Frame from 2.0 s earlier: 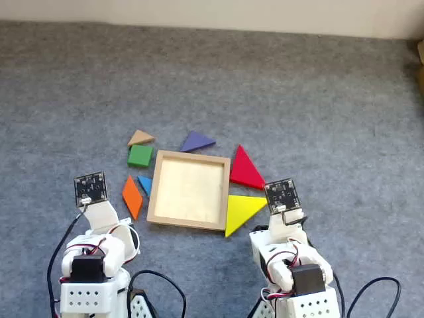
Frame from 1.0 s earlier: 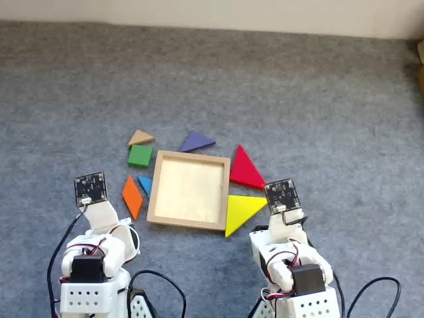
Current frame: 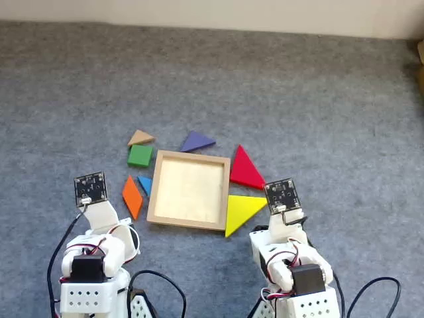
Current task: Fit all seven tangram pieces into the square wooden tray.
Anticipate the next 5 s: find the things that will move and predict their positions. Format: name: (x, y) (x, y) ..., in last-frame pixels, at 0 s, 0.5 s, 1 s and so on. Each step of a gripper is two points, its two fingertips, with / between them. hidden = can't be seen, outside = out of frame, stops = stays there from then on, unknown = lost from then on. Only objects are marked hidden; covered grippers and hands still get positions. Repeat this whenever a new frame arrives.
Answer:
large red triangle: (246, 172) (246, 172) (246, 172) (246, 172) (246, 172) (246, 172) (246, 172) (247, 172) (252, 172) (263, 173) (263, 174)
right gripper: (261, 227)/(267, 227) (266, 226)/(272, 226) (287, 219)/(293, 219) (299, 198)/(305, 198) (291, 197)/(299, 195) (268, 181)/(278, 178) (243, 169)/(256, 165) (236, 168)/(255, 163) (241, 168)/(261, 163) (249, 167)/(270, 161) (251, 172)/(271, 163)

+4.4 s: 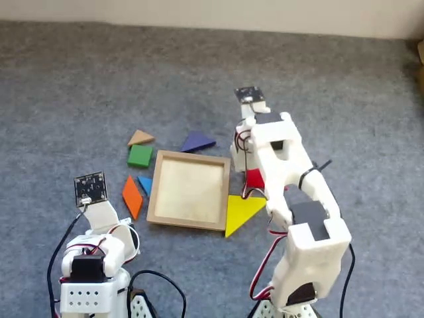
large red triangle: (262, 173) (263, 173) (264, 174) (265, 175) (268, 177) (269, 178) (270, 178) (271, 177) (270, 179) (268, 185) (264, 195)
large yellow triangle: (242, 210) (242, 210) (242, 210) (242, 211) (241, 212) (241, 213) (241, 214) (241, 214) (241, 214) (242, 217) (242, 223)
right gripper: (249, 166)/(270, 161) (251, 171)/(271, 163) (252, 176)/(273, 165) (254, 180)/(274, 167) (255, 183)/(276, 168) (256, 184)/(277, 169) (257, 184)/(278, 168) (258, 184)/(278, 168) (258, 184)/(277, 169) (256, 184)/(275, 170) (254, 182)/(273, 170)

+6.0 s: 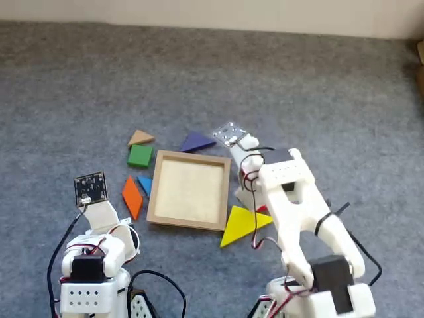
large red triangle: (265, 194) (271, 180) (277, 166) (277, 166) (277, 165) (277, 162) (277, 154) (235, 159) hidden hidden (193, 172)
right gripper: (256, 199)/(275, 185) (260, 184)/(280, 172) (264, 168)/(285, 159) (262, 170)/(284, 159) (262, 171)/(284, 160) (264, 166)/(284, 157) (264, 159)/(284, 149) (226, 170)/(243, 155) (205, 190)/(211, 170) (199, 193)/(202, 171) (195, 187)/(200, 166)

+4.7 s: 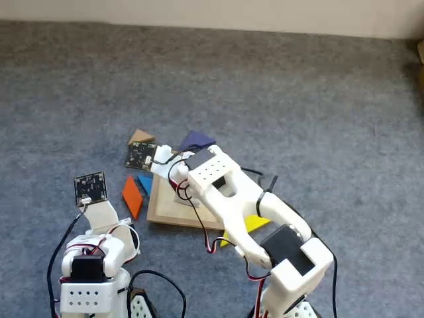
right gripper: (197, 191)/(201, 170) (193, 184)/(200, 164) (189, 184)/(202, 166) (189, 178)/(203, 161) (203, 170)/(221, 154) (218, 177)/(239, 174) (224, 186)/(247, 190) (226, 196)/(249, 203) (228, 205)/(250, 215) (229, 210)/(251, 222) (230, 212)/(253, 224)

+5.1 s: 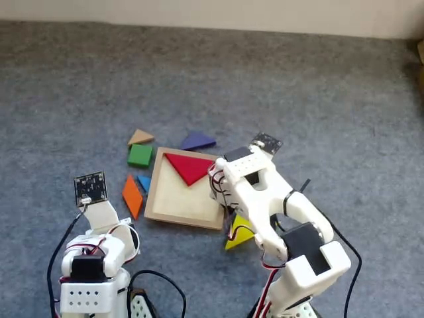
large yellow triangle: (247, 226) (246, 223) (270, 204) (271, 198) (270, 193) stops
right gripper: (230, 212)/(253, 224) (233, 209)/(257, 221) (252, 196)/(280, 201) (255, 192)/(281, 191) (253, 186)/(279, 186) (251, 185)/(277, 189) (250, 185)/(276, 193) (250, 185)/(276, 193) (252, 187)/(277, 195) stops

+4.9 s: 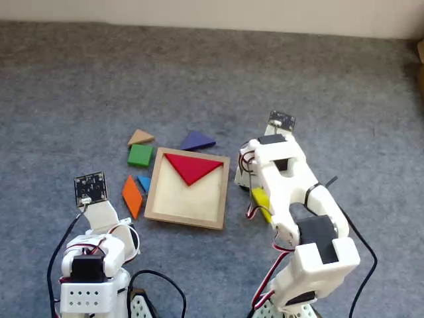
large red triangle: (192, 167) (192, 167) (192, 167) (192, 167) (192, 167) (192, 167) (192, 167) (192, 167) (192, 167) (197, 165) (215, 158)
large yellow triangle: (272, 196) (270, 187) (243, 194) (220, 192) (210, 189) (210, 190) (210, 191) (210, 191) hidden hidden hidden
square wooden tray: (187, 188) (187, 188) (187, 188) (187, 188) (187, 188) (187, 188) (187, 188) (187, 188) (187, 188) (193, 186) (213, 179)
right gripper: (253, 188)/(277, 196) (252, 181)/(276, 187) (223, 191)/(248, 193) (202, 190)/(227, 194) (195, 185)/(219, 190) (195, 185)/(219, 190) (195, 186)/(220, 190) (195, 186)/(220, 189) (189, 191)/(214, 192) (197, 188)/(222, 189) (217, 182)/(243, 181)

